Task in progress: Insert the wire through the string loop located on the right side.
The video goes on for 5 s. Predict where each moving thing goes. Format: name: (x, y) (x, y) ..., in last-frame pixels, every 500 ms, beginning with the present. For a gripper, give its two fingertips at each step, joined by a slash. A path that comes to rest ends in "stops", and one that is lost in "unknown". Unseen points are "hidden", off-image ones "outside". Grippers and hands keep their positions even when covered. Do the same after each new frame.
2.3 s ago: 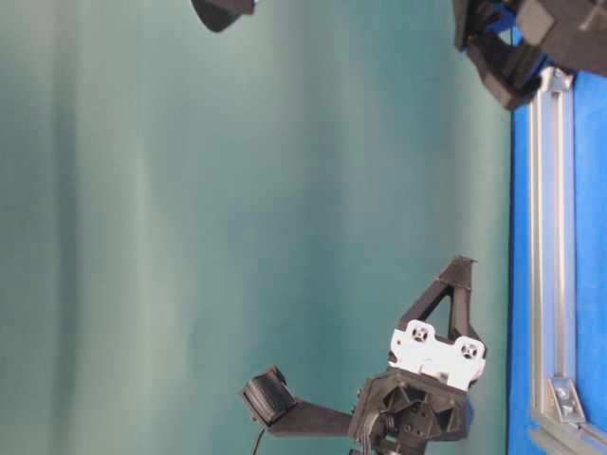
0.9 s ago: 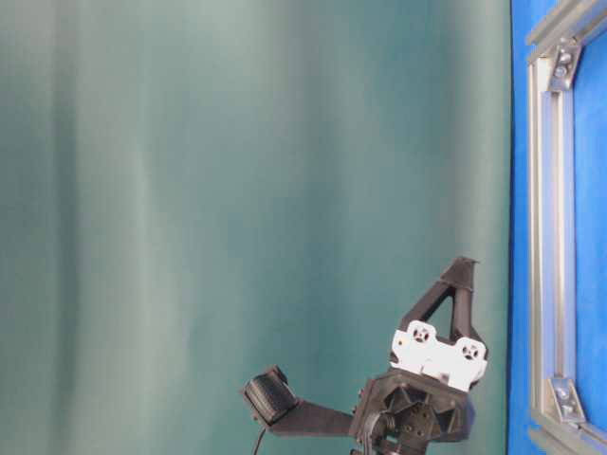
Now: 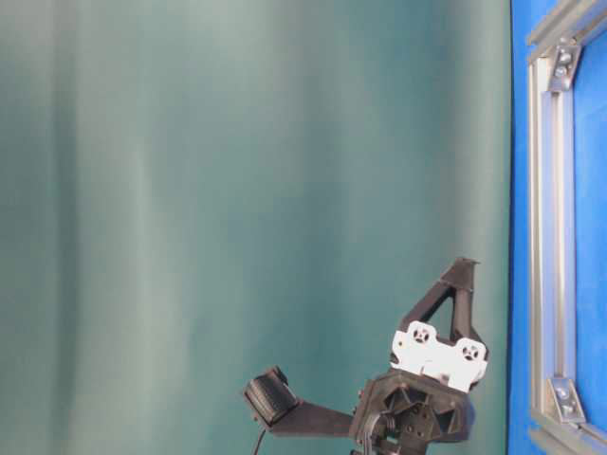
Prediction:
left gripper: (469, 260)/(466, 259) (469, 259)/(466, 258) (470, 259)/(467, 258) (470, 259)/(468, 258) (470, 259)/(468, 258) (470, 259)/(468, 258) (470, 259)/(468, 258) (471, 258)/(468, 257) (471, 258)/(469, 257) (514, 268)/(509, 266) (569, 281)/(563, 278)

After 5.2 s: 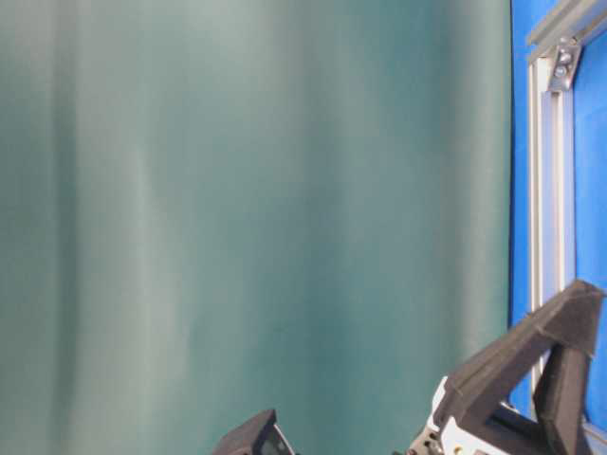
left gripper: (594, 287)/(586, 283) (588, 145)/(580, 143) (581, 4)/(575, 2) outside outside outside outside outside outside outside outside

